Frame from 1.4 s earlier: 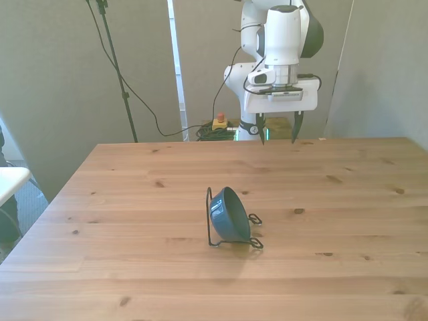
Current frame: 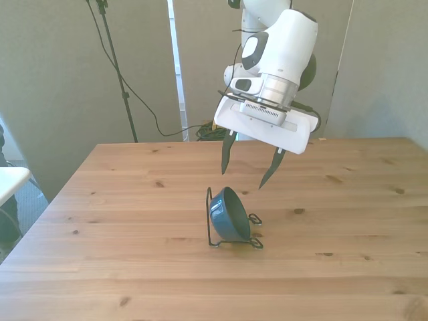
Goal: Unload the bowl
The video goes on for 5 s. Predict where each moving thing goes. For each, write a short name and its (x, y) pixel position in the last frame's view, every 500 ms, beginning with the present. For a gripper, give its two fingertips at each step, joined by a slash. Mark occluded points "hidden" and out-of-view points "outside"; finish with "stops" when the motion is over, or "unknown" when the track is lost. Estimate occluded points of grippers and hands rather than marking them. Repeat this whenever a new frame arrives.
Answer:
blue bowl: (230, 215) (230, 215) (230, 215) (230, 215) (230, 215) (232, 215) (233, 215) (245, 201) (293, 193) (306, 196) (316, 201)
gripper: (225, 172)/(258, 185) (214, 180)/(245, 199) (208, 185)/(236, 206) (209, 185)/(237, 208) (212, 188)/(236, 208) (220, 195)/(230, 204) (220, 197)/(221, 198) (227, 188)/(227, 188) (266, 182)/(266, 182) (291, 187)/(291, 187) (296, 203)/(296, 203)

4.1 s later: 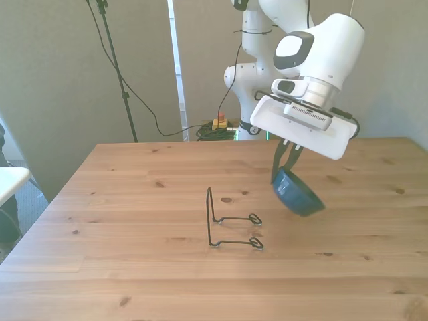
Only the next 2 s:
blue bowl: (298, 192) (307, 197) (317, 201) (320, 204) (319, 205)
gripper: (272, 182)/(272, 182) (290, 190)/(290, 190) (296, 203)/(296, 203) (293, 206)/(293, 206) (290, 205)/(294, 205)

